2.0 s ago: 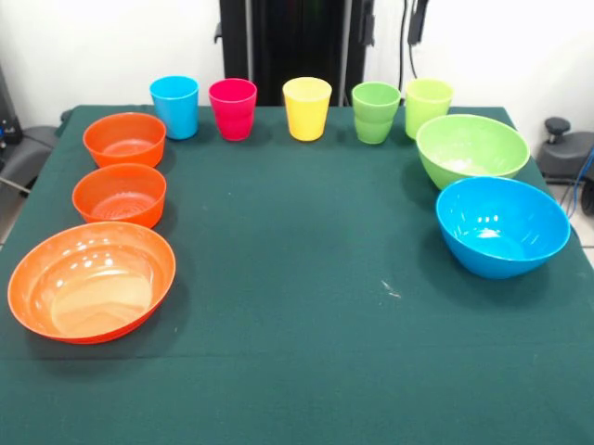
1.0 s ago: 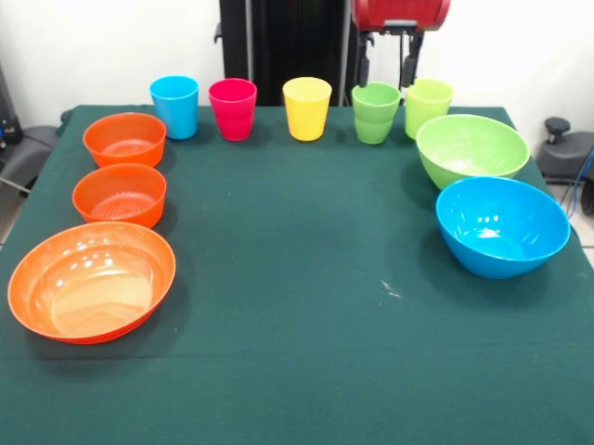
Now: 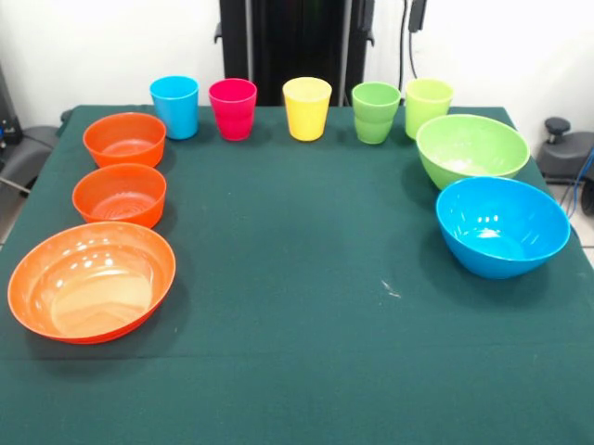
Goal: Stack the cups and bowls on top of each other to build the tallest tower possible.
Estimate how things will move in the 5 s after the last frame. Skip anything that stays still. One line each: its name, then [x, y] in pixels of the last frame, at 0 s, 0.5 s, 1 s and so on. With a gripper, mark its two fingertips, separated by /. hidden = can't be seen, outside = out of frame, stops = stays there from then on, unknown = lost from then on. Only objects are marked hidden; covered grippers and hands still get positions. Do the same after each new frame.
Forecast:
gripper: [412, 31]/[376, 30] [421, 17]/[384, 15] [423, 12]/[385, 10] [408, 27]/[371, 25] [384, 70]/[348, 68] [389, 131]/[352, 131] [369, 178]/[330, 177] [328, 224]/[283, 222] [315, 264]/[266, 262] [265, 237]/[214, 233] [164, 167]/[113, 160]

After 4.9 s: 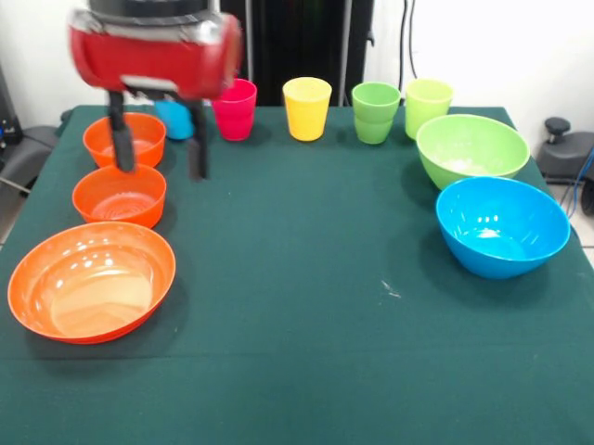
gripper: [191, 179]/[139, 172] [118, 176]/[68, 167] [150, 223]/[102, 216] [198, 251]/[152, 246] [214, 267]/[170, 263] [219, 270]/[174, 266] [224, 270]/[179, 267] [225, 271]/[180, 267] [216, 270]/[171, 266] [190, 266]/[146, 262] [198, 277]/[155, 273]

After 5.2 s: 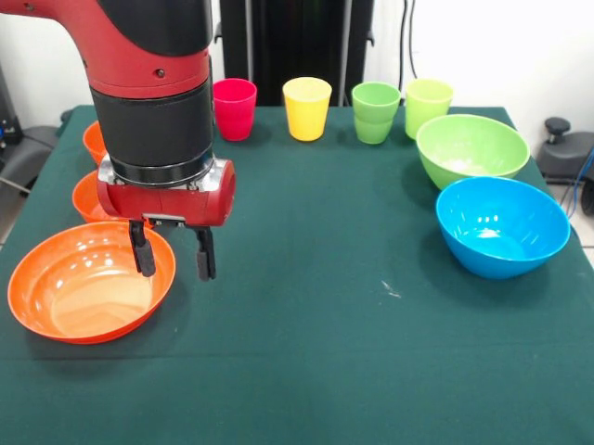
gripper: [201, 279]/[158, 275] [187, 278]/[174, 277] [180, 279]/[180, 279] [202, 282]/[159, 278] [202, 282]/[159, 278] [195, 287]/[152, 282] [182, 288]/[140, 284] [186, 299]/[144, 294] [185, 310]/[143, 305] [173, 309]/[159, 307] [165, 308]/[165, 308]

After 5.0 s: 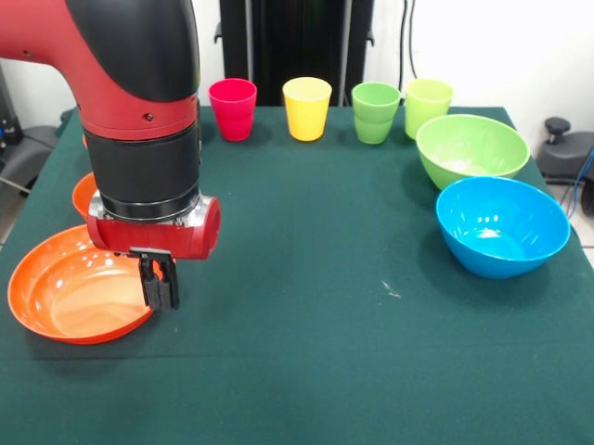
gripper: [165, 308]/[165, 308] [170, 309]/[160, 308] [187, 311]/[146, 306] [191, 308]/[150, 304] [185, 291]/[147, 287] [159, 283]/[121, 278] [170, 294]/[132, 290] [179, 293]/[140, 289] [181, 292]/[141, 288] [186, 301]/[147, 297] [203, 310]/[166, 307]

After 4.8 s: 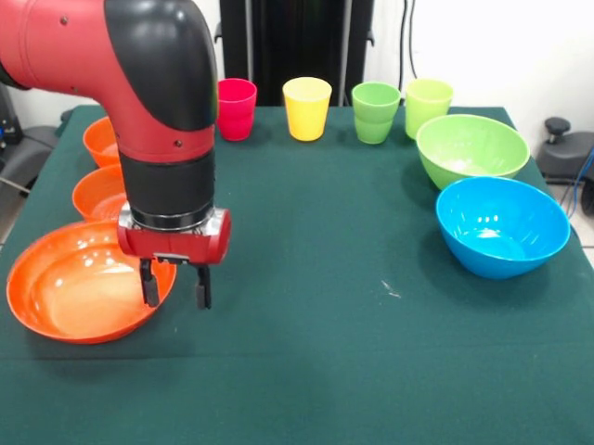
large orange bowl: [91, 282] [88, 284] [80, 299] [80, 299] [80, 299] [80, 299] [80, 299] [76, 290] [62, 292] [59, 295] [86, 296]
gripper: [198, 308]/[161, 305] [208, 307]/[171, 304] [201, 294]/[165, 291] [184, 275]/[148, 271] [186, 273]/[151, 269] [187, 275]/[152, 272] [184, 285]/[149, 281] [176, 288]/[147, 285] [143, 295]/[136, 294] [144, 295]/[137, 294] [174, 292]/[168, 291]

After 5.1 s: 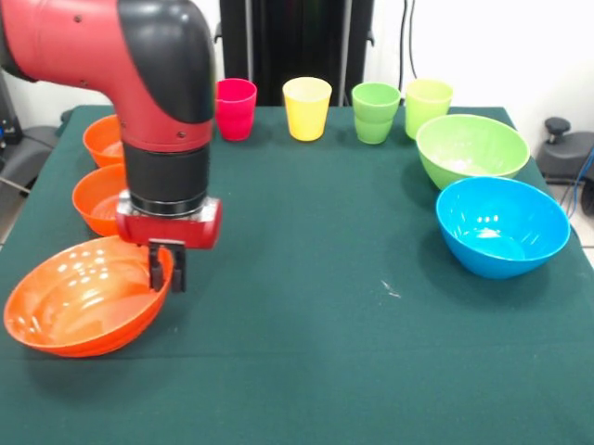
large orange bowl: [89, 296] [140, 299] [170, 292] [180, 280] [204, 267] [217, 263] [222, 259] [245, 254] [274, 262] [279, 262] [279, 262]
gripper: [171, 292]/[165, 291] [219, 292]/[215, 292] [246, 285]/[242, 284] [251, 270]/[250, 270] [268, 256]/[268, 256] [285, 251]/[285, 251] [285, 248]/[285, 248] [306, 247]/[306, 247] [338, 247]/[323, 244] [348, 248]/[314, 241] [345, 229]/[310, 221]

